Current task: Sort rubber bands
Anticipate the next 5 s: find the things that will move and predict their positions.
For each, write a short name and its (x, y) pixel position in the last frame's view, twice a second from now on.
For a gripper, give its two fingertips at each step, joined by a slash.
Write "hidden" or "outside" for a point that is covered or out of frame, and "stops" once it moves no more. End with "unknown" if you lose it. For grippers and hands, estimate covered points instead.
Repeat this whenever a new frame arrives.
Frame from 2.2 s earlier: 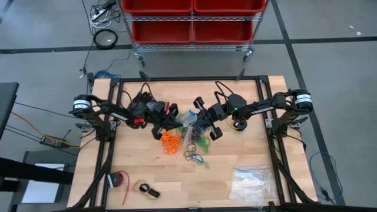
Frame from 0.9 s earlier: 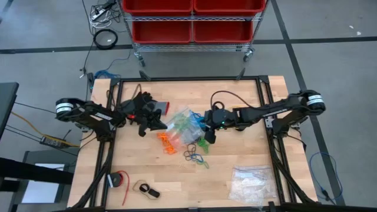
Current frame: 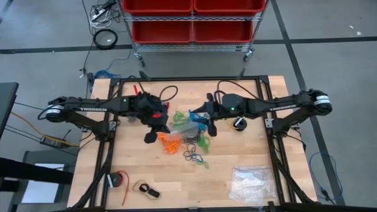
robot's right gripper: (192, 121)/(192, 114) (182, 129)/(181, 123) (185, 129)/(184, 123) (183, 130)/(182, 125) (183, 129)/(182, 124) (184, 128)/(184, 124) (186, 127)/(185, 122) (183, 125)/(182, 120) (183, 129)/(182, 125) (183, 125)/(183, 120) (181, 124)/(181, 119)

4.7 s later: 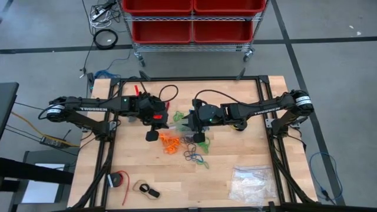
robot's right gripper: (183, 125)/(182, 120) (180, 123)/(180, 119) (179, 123)/(179, 118) (179, 123)/(179, 118) (179, 123)/(179, 118) (179, 123)/(179, 118) (179, 123)/(179, 118) (173, 121)/(174, 116) (169, 113)/(170, 109) (174, 119)/(175, 115) (184, 125)/(184, 120)

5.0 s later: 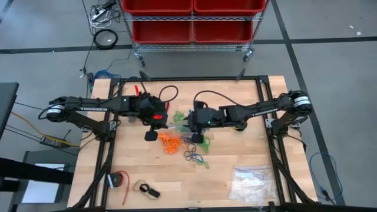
clear plastic zip bag: (179, 129) (178, 132) (178, 132) (178, 132) (179, 128) (181, 123) (183, 121) (184, 120) (185, 121) (185, 118) (187, 118)
robot's left gripper: (168, 128)/(168, 128) (168, 127)/(168, 128) (168, 127)/(168, 127) (170, 125)/(170, 125) (173, 124)/(173, 124) (173, 118)/(173, 118) (174, 113)/(174, 113) (177, 112)/(177, 112) (181, 117)/(181, 118) (176, 109)/(177, 118) (180, 100)/(182, 110)
robot's right gripper: (184, 125)/(184, 120) (184, 129)/(185, 123) (181, 131)/(181, 126) (184, 133)/(184, 127) (188, 132)/(188, 128) (190, 132)/(189, 130) (192, 129)/(191, 127) (191, 126)/(191, 126) (193, 125)/(193, 125) (197, 120)/(197, 120) (202, 113)/(202, 113)

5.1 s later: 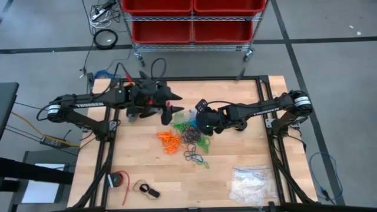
robot's left gripper: (182, 99)/(184, 108) (193, 107)/(195, 116) (194, 111)/(197, 120) (188, 109)/(189, 113) (191, 104)/(191, 104) (198, 106)/(198, 106) (198, 104)/(198, 104) (191, 102)/(191, 102) (188, 107)/(188, 107) (184, 107)/(185, 112) (173, 102)/(175, 109)
robot's right gripper: (202, 114)/(202, 114) (202, 115)/(202, 115) (201, 115)/(201, 115) (200, 115)/(200, 115) (199, 118)/(199, 118) (196, 122)/(196, 122) (194, 120)/(194, 120) (187, 119)/(187, 119) (186, 124)/(186, 124) (188, 122)/(188, 122) (191, 122)/(191, 122)

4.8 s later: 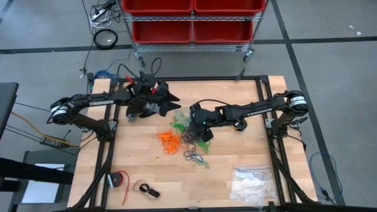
robot's left gripper: (180, 100)/(181, 107) (167, 110)/(169, 117) (164, 129)/(166, 136) (165, 130)/(166, 138) (168, 131)/(168, 133) (169, 130)/(169, 130) (165, 133)/(165, 133) (168, 138)/(168, 138) (168, 137)/(168, 138) (168, 136)/(168, 139) (165, 138)/(165, 139)
robot's right gripper: (190, 123)/(190, 123) (193, 121)/(193, 121) (200, 118)/(200, 118) (198, 121)/(198, 121) stops

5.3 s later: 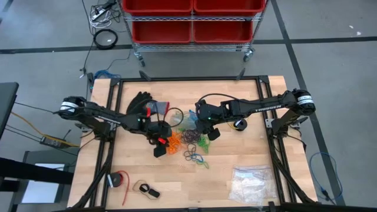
robot's left gripper: (169, 143)/(169, 146) (172, 141)/(172, 141) (173, 135)/(174, 135) (165, 131)/(166, 132) (162, 143)/(162, 145) (162, 142)/(163, 147) (164, 138)/(165, 143) (166, 137)/(167, 142) (169, 140)/(169, 140) (168, 128)/(168, 128) (179, 114)/(179, 114)

